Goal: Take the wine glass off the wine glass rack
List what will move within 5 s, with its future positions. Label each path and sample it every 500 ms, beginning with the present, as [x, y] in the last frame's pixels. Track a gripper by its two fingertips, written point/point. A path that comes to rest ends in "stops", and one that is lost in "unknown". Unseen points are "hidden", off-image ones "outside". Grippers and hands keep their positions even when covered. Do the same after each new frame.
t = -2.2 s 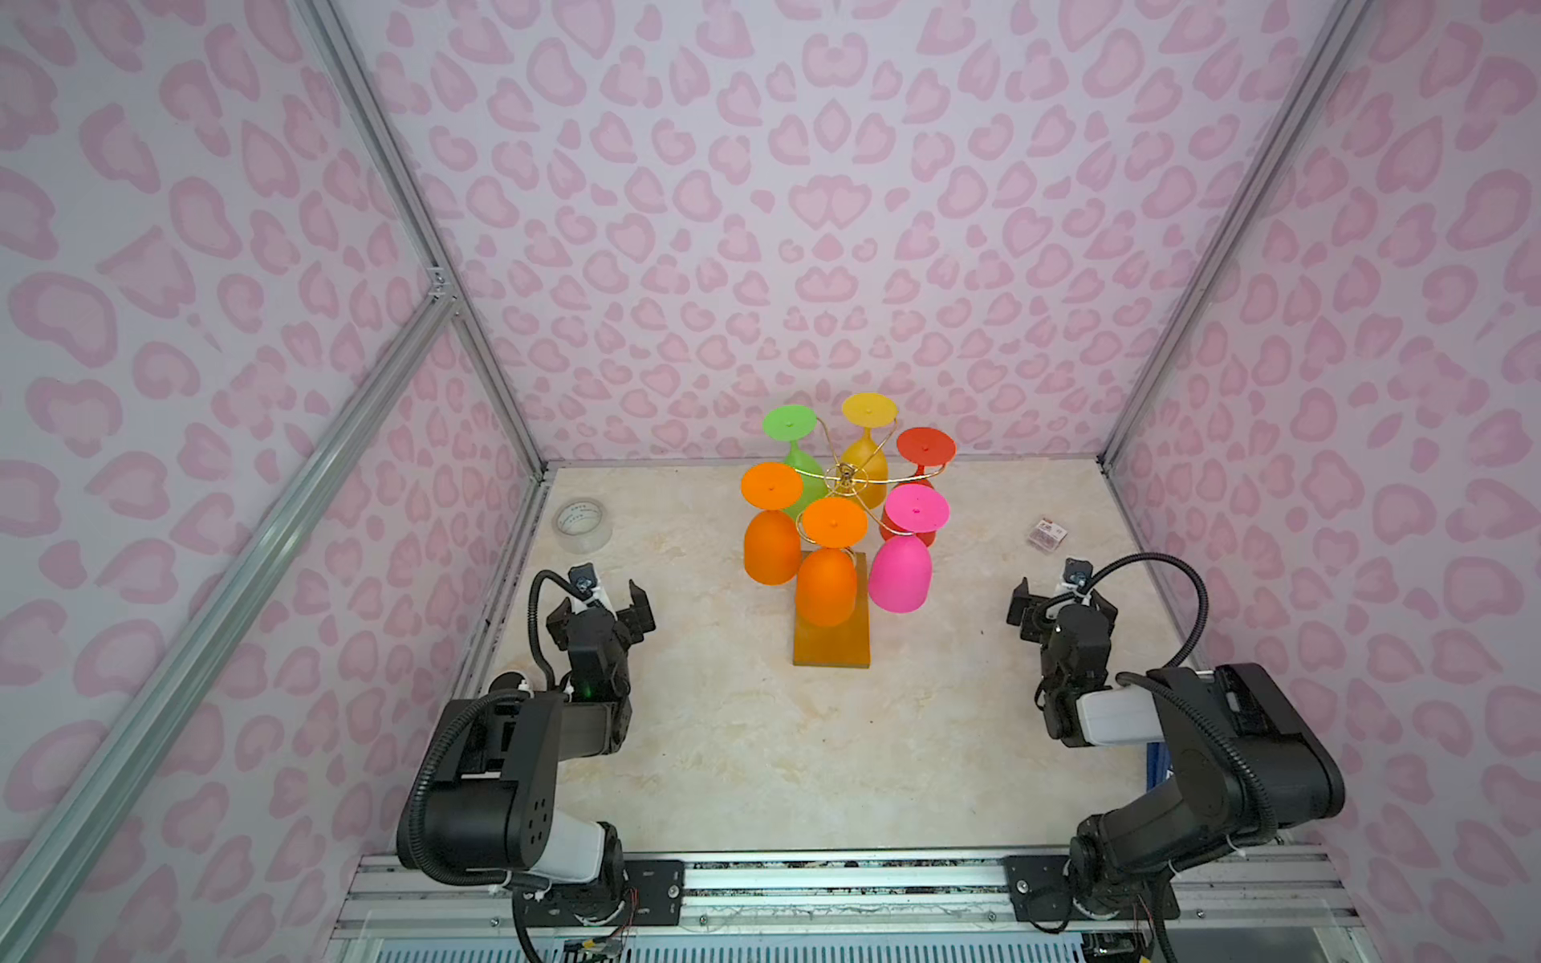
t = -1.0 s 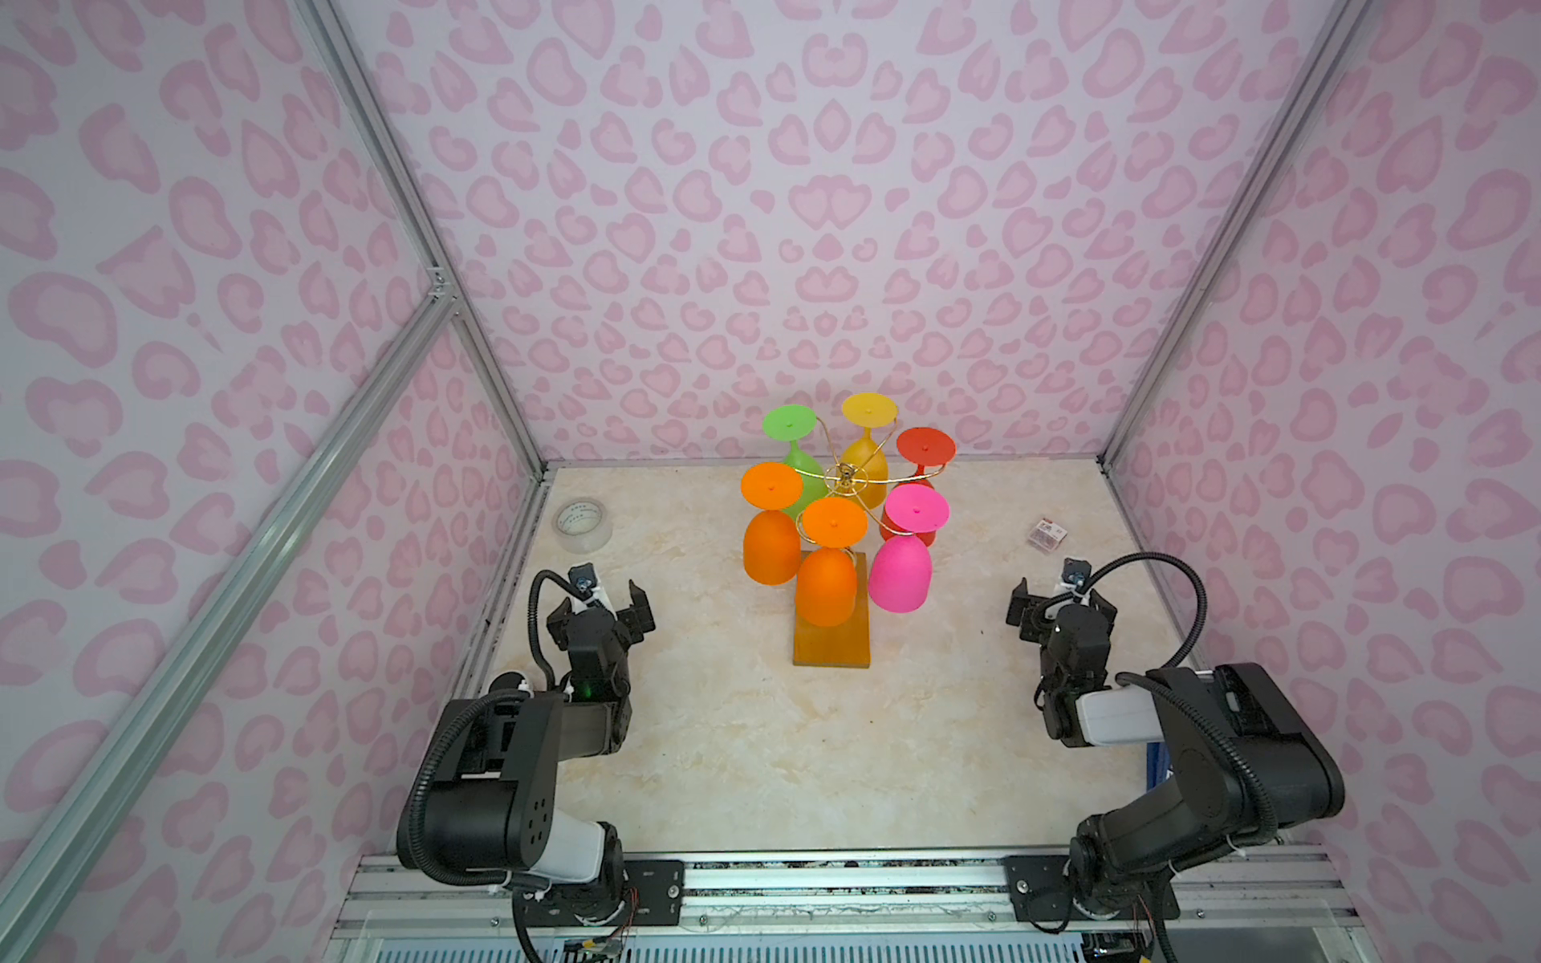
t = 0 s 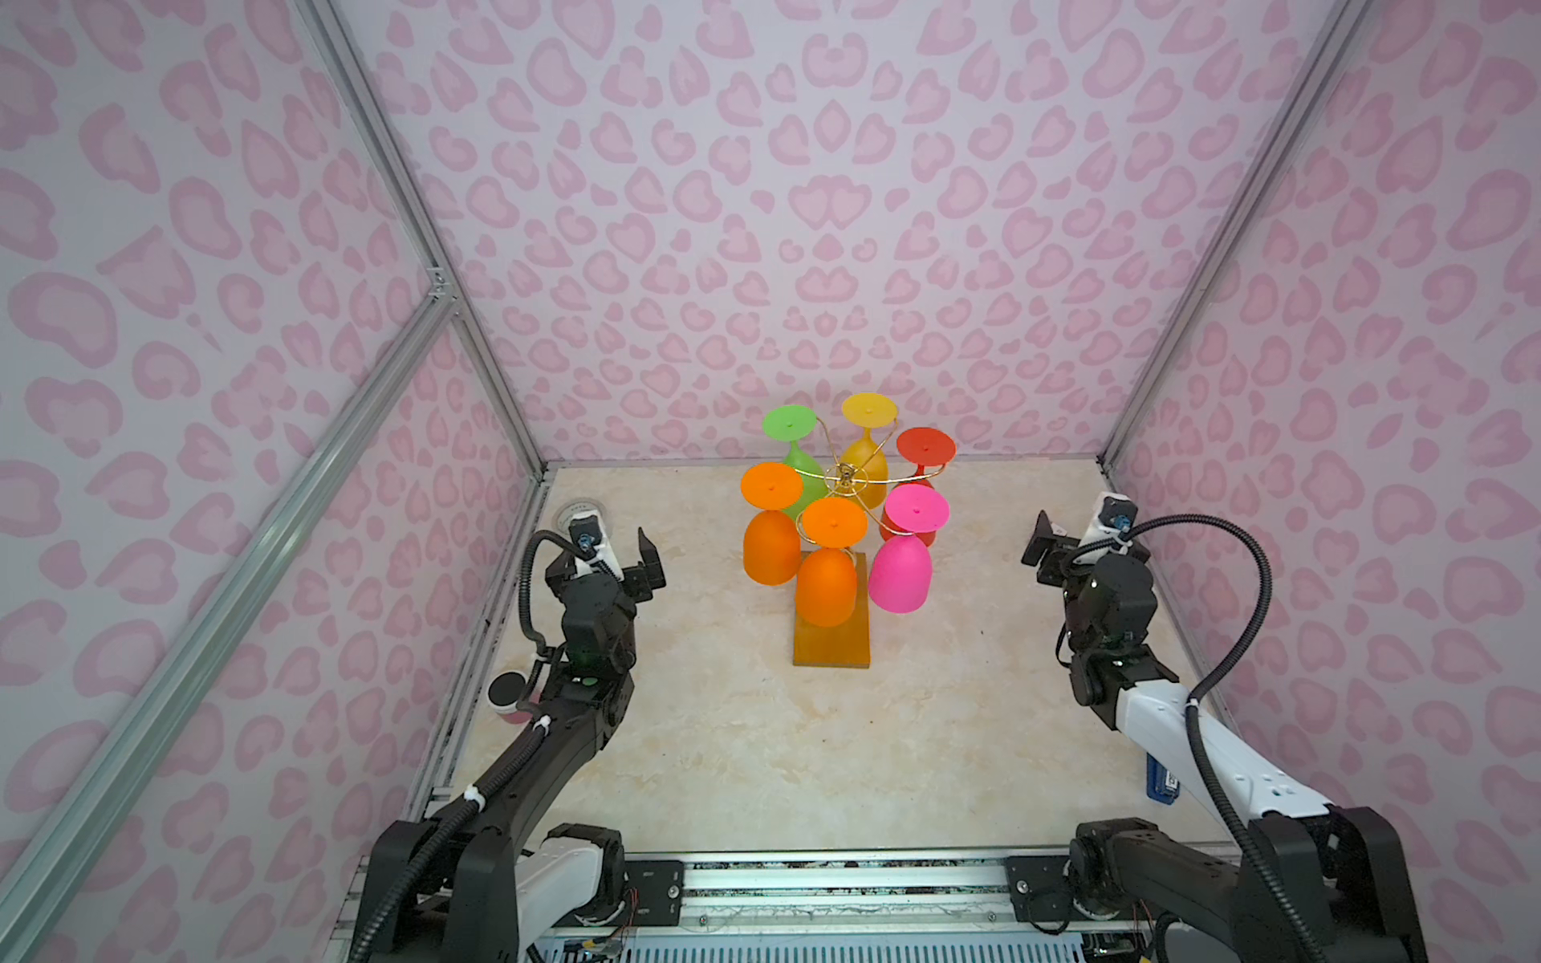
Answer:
robot's left gripper: [575, 546]/[641, 533] [611, 518]/[676, 511] [625, 516]/[684, 513] stops
robot's right gripper: [1042, 518]/[1109, 531] [1043, 426]/[1084, 444] [959, 433]/[974, 452] [940, 428]/[951, 443] [938, 431]/[945, 440] [938, 438]/[939, 439] [942, 432]/[942, 432] [951, 420]/[951, 421] [963, 430]/[963, 430] [944, 437]/[944, 438] [926, 420]/[926, 421]

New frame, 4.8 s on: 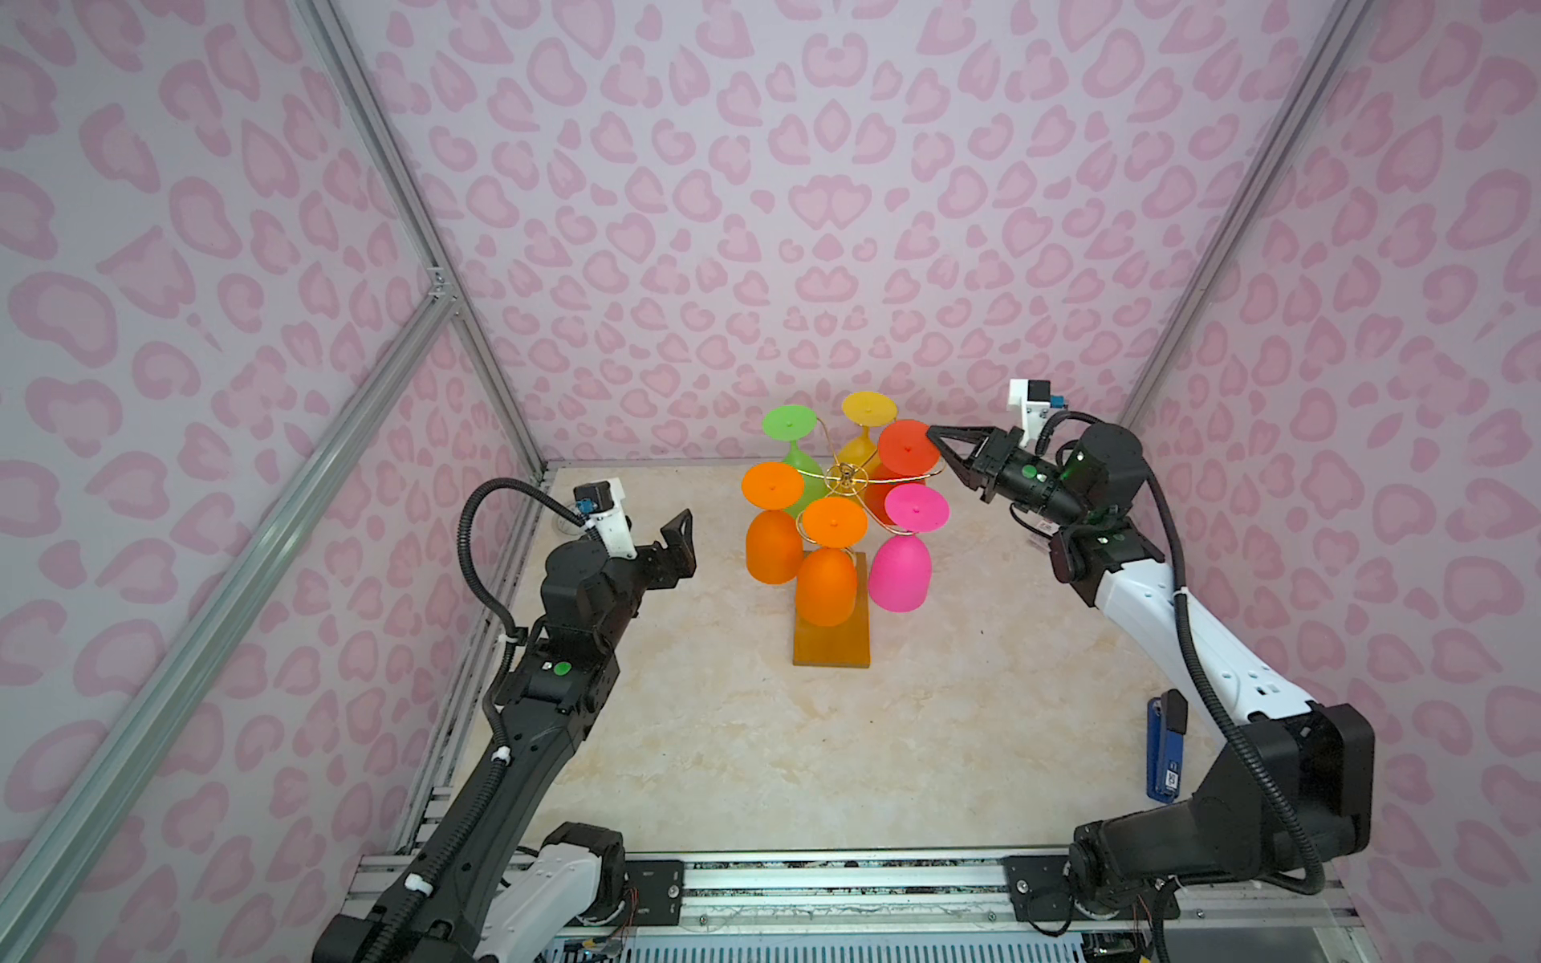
red wine glass: [898, 477] [932, 459] [966, 441] [1030, 409] [949, 385] [897, 381] [875, 399] [856, 407] [853, 409] [848, 414] [874, 428]
robot's left gripper: [630, 519]/[688, 514] [630, 520]/[688, 514] [631, 518]/[689, 513] [654, 463]/[707, 469] [764, 433]/[788, 455] [796, 435]/[812, 464] [799, 421]/[814, 455] [810, 422]/[819, 449] [813, 429]/[817, 444] [816, 445]/[816, 449] [832, 462]/[832, 466]
robot's right gripper: [930, 431]/[930, 431] [935, 405]/[935, 406] [997, 399]/[997, 399] [1080, 379]/[1080, 379] [1025, 370]/[1024, 370] [983, 363]/[982, 362] [973, 384]/[972, 384] [952, 384]/[951, 384] [956, 371]/[955, 371] [947, 365]/[944, 367] [1043, 343]/[1001, 352]

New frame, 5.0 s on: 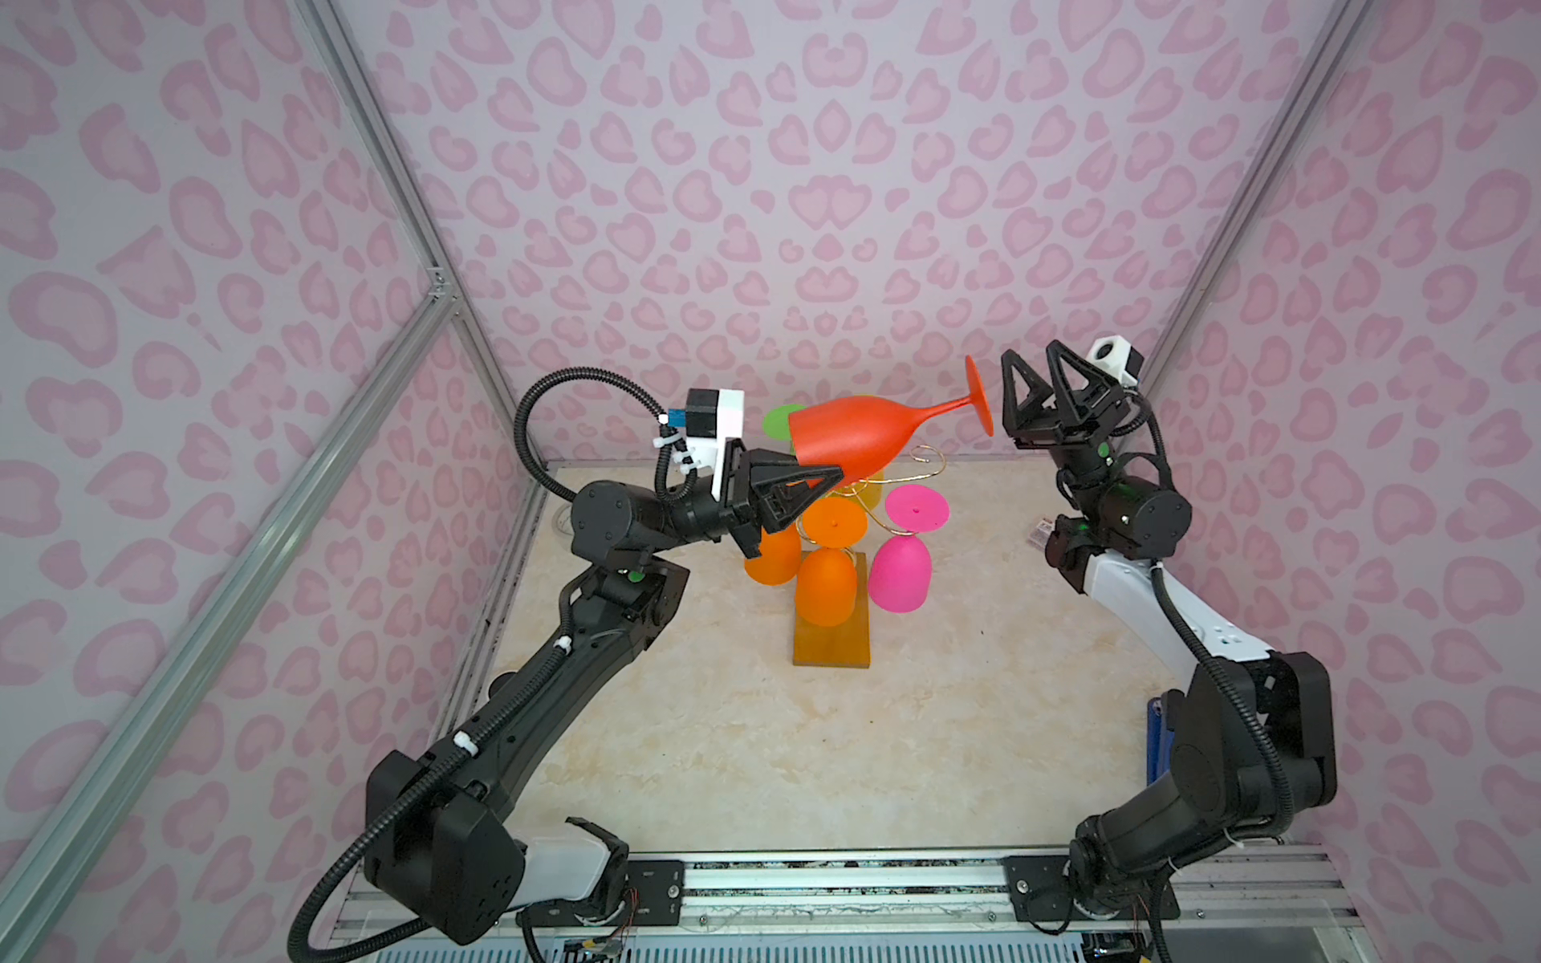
red wine glass: [876, 429] [923, 523] [891, 638] [854, 675] [850, 684] stops
robot's left gripper: [838, 467]/[838, 471] [897, 557]/[898, 561] [876, 655]/[877, 659] [861, 694]/[863, 697] [857, 706]/[858, 709] [850, 709]/[855, 725] [855, 675]/[870, 718] [796, 546]/[834, 591] [636, 477]/[701, 484] [646, 476]/[709, 483] [650, 477]/[712, 484]
robot's right gripper: [1050, 344]/[1008, 353] [1071, 369]/[1050, 377] [1065, 426]/[1083, 436] [1057, 439]/[1076, 451] [1054, 444]/[1072, 456] [1051, 446]/[1069, 458] [1047, 447]/[1064, 460] [994, 448]/[1008, 458] [940, 477]/[954, 484] [925, 493]/[937, 498] [925, 495]/[930, 497]

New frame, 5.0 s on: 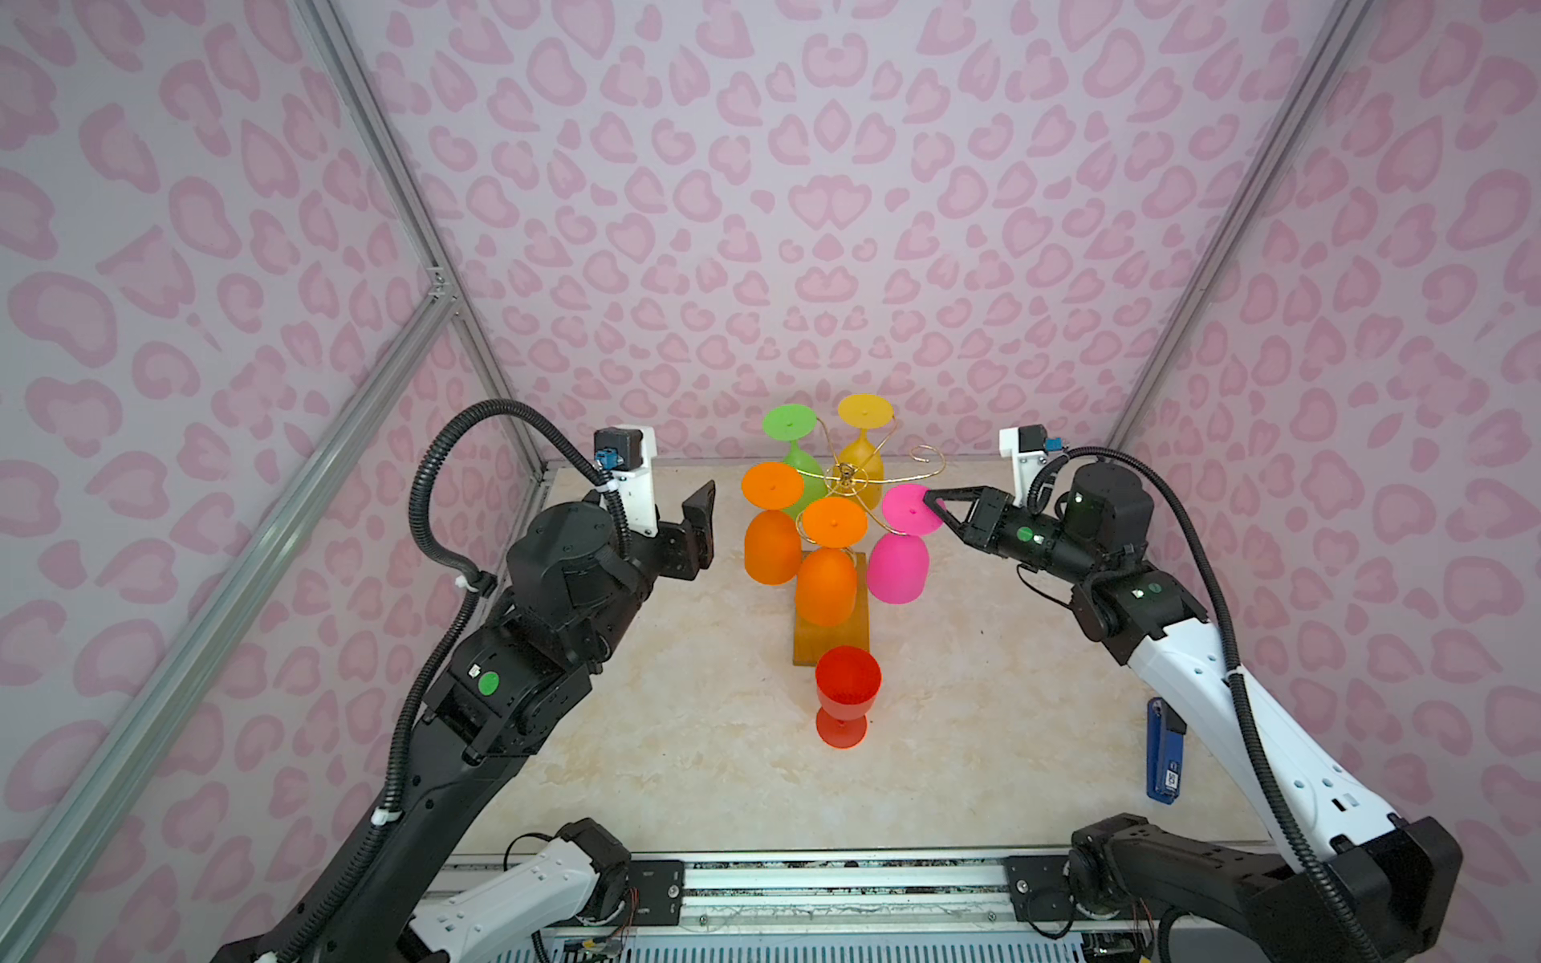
pink wine glass: [903, 549] [906, 530] [909, 521] [909, 530] [898, 538] [892, 522] [902, 509] [943, 500] [1002, 480] [969, 447] [935, 415]
robot's left gripper: [650, 477]/[712, 484] [650, 479]/[711, 487] [650, 479]/[712, 487] [648, 479]/[712, 487] [655, 479]/[717, 488] [657, 479]/[719, 489] [665, 486]/[726, 496] [673, 488]/[733, 499] [739, 475]/[791, 493] [820, 458]/[841, 486] [825, 437]/[833, 467]
robot's right gripper: [925, 495]/[930, 498] [930, 485]/[930, 485] [938, 479]/[938, 479] [935, 493]/[935, 493] [918, 498]/[918, 498] [912, 482]/[912, 482] [919, 468]/[919, 469] [962, 465]/[962, 465] [1058, 443]/[1058, 443] [1074, 399]/[1074, 399] [1018, 388]/[1018, 387]

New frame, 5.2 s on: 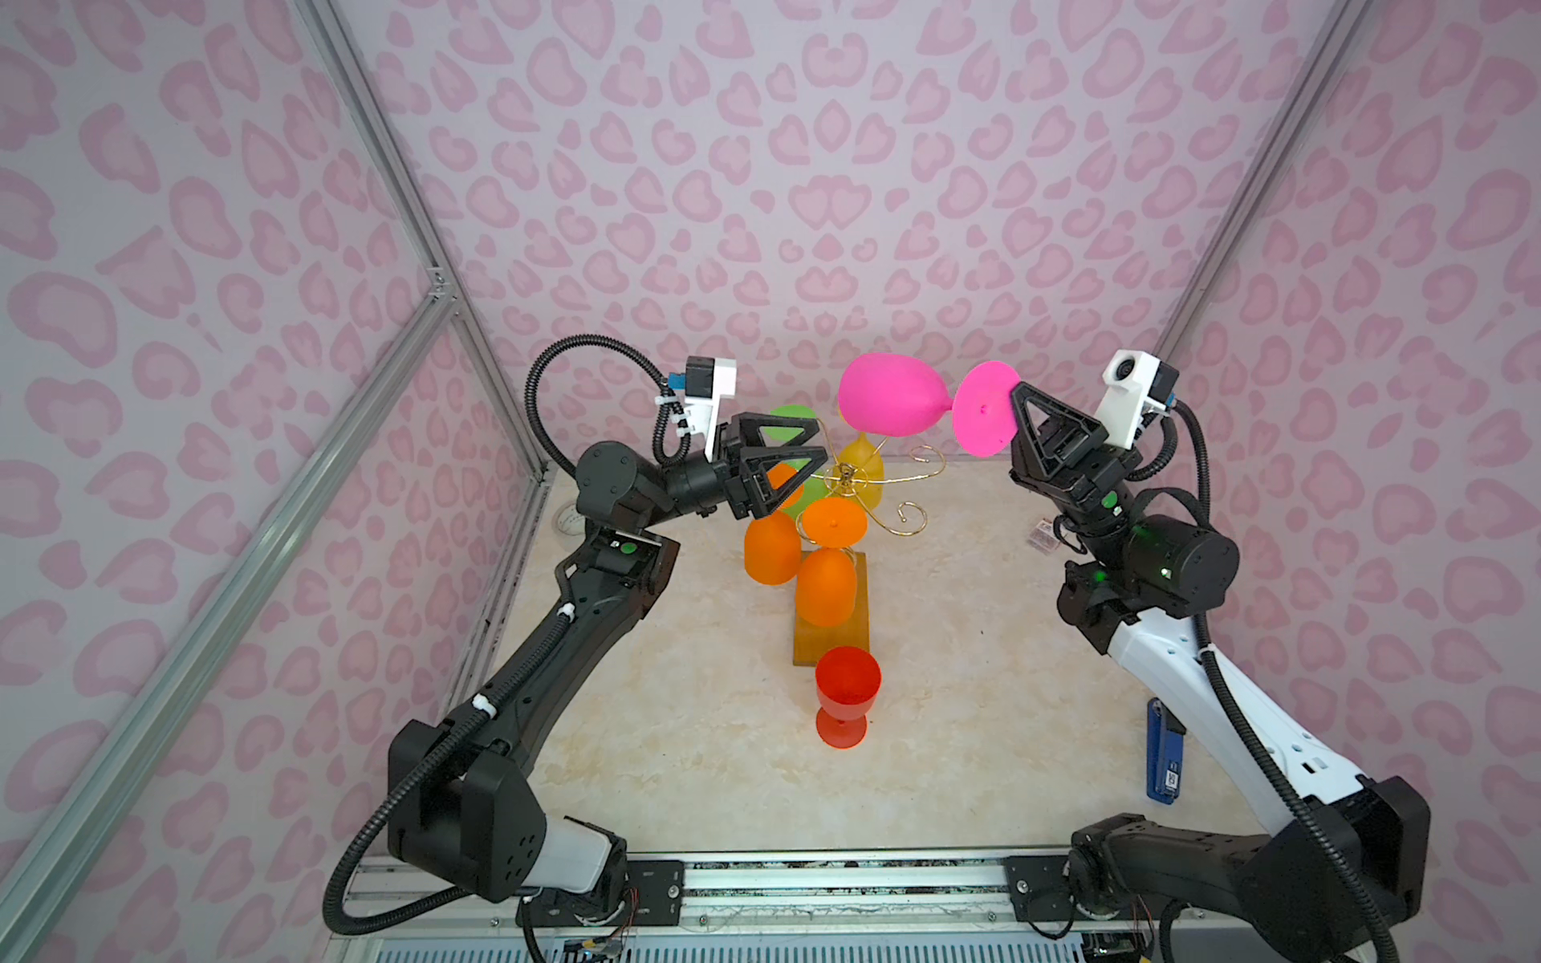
pink wine glass: [922, 402] [891, 406] [870, 411] [855, 416] [848, 422] [851, 432] [862, 485] [804, 572] [764, 625] [737, 654] [733, 675]
robot's left gripper: [819, 427]/[826, 455] [824, 424]/[828, 450] [824, 428]/[825, 448] [823, 440]/[824, 452] [820, 449]/[820, 454] [822, 459]/[821, 461] [849, 507]/[850, 510] [784, 606]/[785, 609] [758, 650]/[761, 653] [732, 668]/[735, 670] [748, 696]/[751, 698]
robot's right gripper: [1017, 387]/[1016, 387] [987, 389]/[987, 389] [969, 390]/[968, 390] [955, 379]/[954, 379] [950, 377]/[949, 377] [996, 368]/[968, 375] [1028, 377]/[1006, 384] [1024, 409]/[1033, 416] [1012, 429]/[1025, 438] [1008, 435]/[1022, 444] [1005, 439]/[1019, 449]

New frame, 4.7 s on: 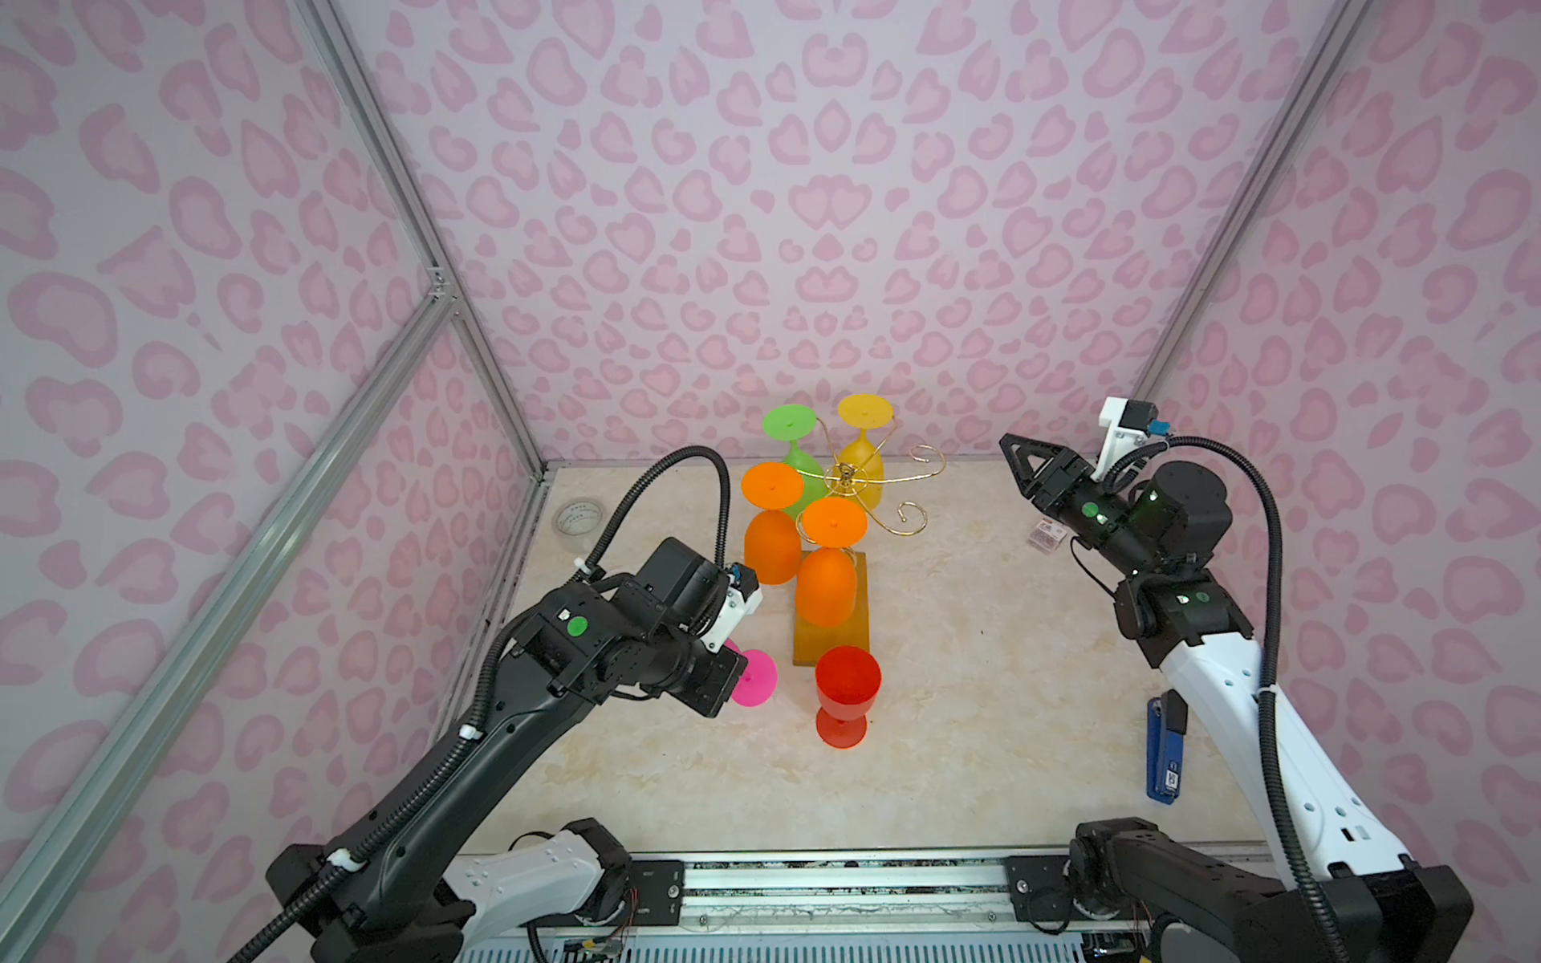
pink wine glass: [727, 662] [736, 684] [743, 693] [749, 699] stops
robot's left gripper: [732, 680]/[735, 682] [758, 702]/[761, 704] [764, 708]/[767, 711] [759, 704]/[773, 715] [757, 703]/[775, 716] [752, 716]/[775, 734] [755, 707]/[781, 728] [755, 661]/[787, 684] [729, 559]/[774, 575] [744, 521]/[781, 523] [779, 522]/[807, 518]
robot's right gripper: [1005, 438]/[1018, 448] [1008, 440]/[1021, 449] [1011, 443]/[1025, 452] [1010, 444]/[1024, 453] [1009, 444]/[1022, 454] [1007, 446]/[1021, 456] [1007, 447]/[1021, 457] [1006, 447]/[1019, 457] [956, 441]/[973, 444] [892, 471]/[913, 467] [857, 506]/[878, 500]

